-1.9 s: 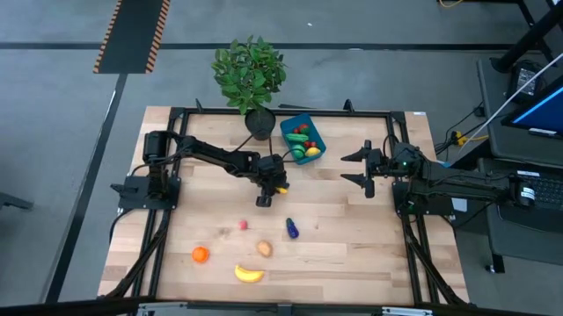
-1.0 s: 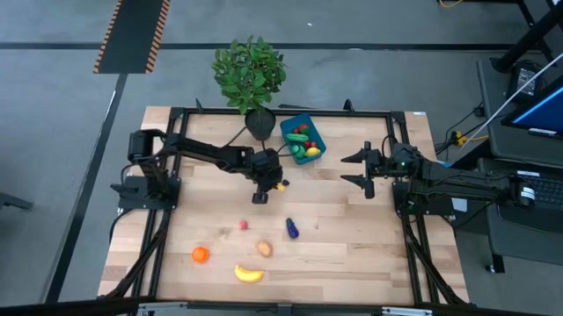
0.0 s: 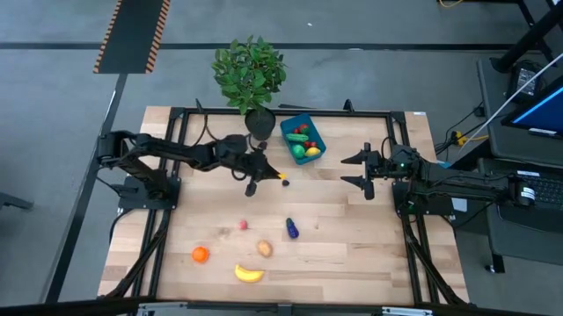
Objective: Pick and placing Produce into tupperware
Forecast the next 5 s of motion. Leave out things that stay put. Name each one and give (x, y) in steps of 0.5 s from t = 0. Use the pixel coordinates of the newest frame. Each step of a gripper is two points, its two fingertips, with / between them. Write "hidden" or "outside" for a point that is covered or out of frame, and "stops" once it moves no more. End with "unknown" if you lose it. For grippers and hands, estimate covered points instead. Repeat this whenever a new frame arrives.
small yellow toy vegetable: (279, 176) (280, 170) (280, 164) (286, 161) (294, 158) (298, 151) (300, 143) (301, 138) hidden hidden hidden
robot's left gripper: (281, 176)/(281, 177) (281, 176)/(281, 177) (283, 167)/(283, 168) (281, 159)/(282, 159) (290, 157)/(290, 158) (302, 149)/(302, 149) (298, 139)/(298, 139) (300, 138)/(300, 138) (299, 136)/(300, 138) (299, 135)/(302, 140) (303, 142)/(306, 149)

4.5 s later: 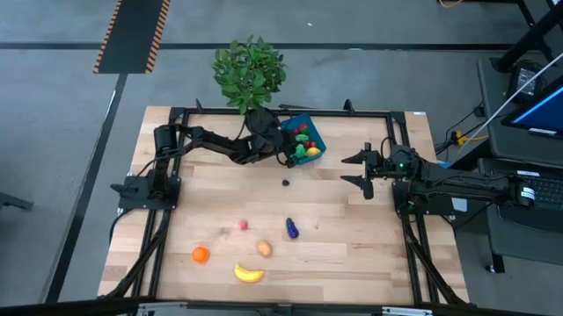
robot's left gripper: (299, 135)/(302, 140) (303, 142)/(306, 149) (296, 157)/(298, 163) (268, 182)/(268, 187) (251, 191)/(251, 194) (242, 193)/(242, 195) stops
robot's right gripper: (341, 177)/(341, 162) (341, 178)/(342, 163) (341, 178)/(342, 163) (340, 176)/(341, 164) (330, 186)/(330, 171) (308, 194)/(308, 178) (296, 197)/(296, 181) (293, 195)/(293, 179) (285, 193)/(285, 178) (284, 190)/(285, 176) (282, 190)/(282, 175)

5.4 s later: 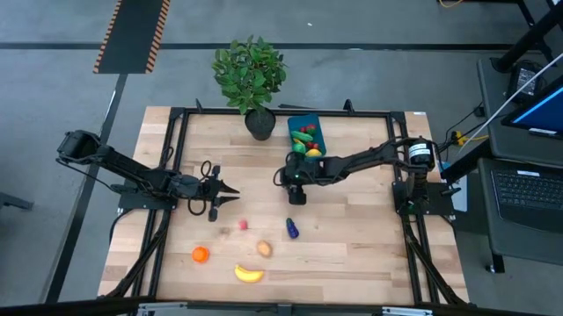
small dark berry: hidden hidden hidden hidden hidden hidden hidden hidden (318, 162) (333, 169) (337, 156)
robot's right gripper: (284, 186)/(284, 172) (287, 189)/(287, 174) (286, 190)/(286, 176) (286, 190)/(286, 180) (286, 189)/(287, 184) (290, 181)/(290, 176) (287, 175)/(288, 170) (296, 168)/(297, 163) (317, 165)/(318, 160) (331, 172)/(332, 166) (334, 159)/(336, 155)

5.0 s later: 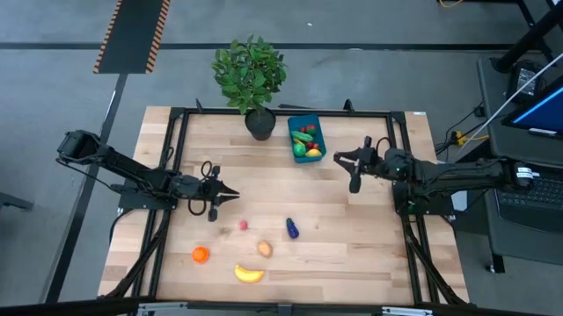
small dark berry: (337, 156) (337, 155) (329, 146) (318, 138) hidden hidden hidden hidden hidden hidden hidden
robot's right gripper: (334, 159)/(336, 155) (334, 158)/(336, 153) (325, 148)/(327, 144) (312, 141)/(313, 137) (311, 137)/(312, 132) (303, 133)/(304, 129) (298, 132)/(299, 128) (296, 130)/(298, 125) (294, 129)/(297, 122) (295, 125)/(299, 119) (302, 144)/(304, 137)

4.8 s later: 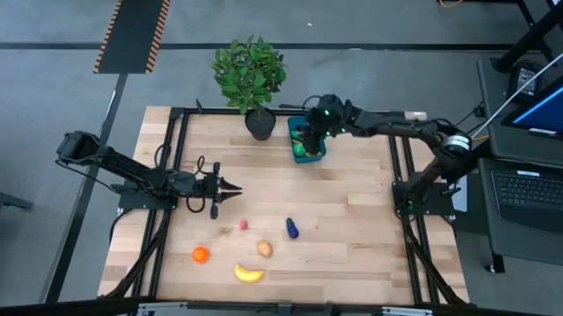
robot's left gripper: (242, 190)/(242, 193) (242, 194)/(242, 195) (242, 192)/(240, 207) (230, 205)/(228, 222) (214, 218)/(210, 236) (209, 243)/(205, 262) (198, 255)/(195, 275) (197, 261)/(192, 281) (200, 260)/(197, 279) (205, 254)/(203, 272) (201, 247)/(200, 265)
robot's right gripper: (298, 137)/(301, 131) (310, 160)/(311, 153) (308, 175)/(308, 167) (307, 186)/(307, 178) (307, 202)/(306, 193) (310, 215)/(308, 206) stops

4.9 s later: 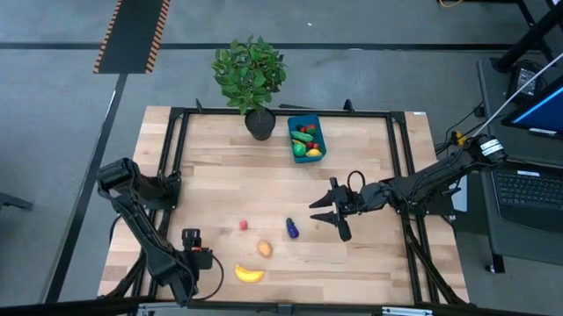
toy orange: (201, 255) hidden hidden hidden hidden hidden hidden hidden hidden (221, 252) (217, 255)
robot's left gripper: (201, 247)/(200, 265) (201, 247)/(200, 265) (199, 248)/(199, 266) (198, 247)/(198, 264) (201, 247)/(202, 264) (204, 247)/(205, 264) (202, 248)/(203, 265) (201, 250)/(202, 263) (210, 245)/(212, 258) (224, 242)/(226, 256) (221, 249)/(223, 264)

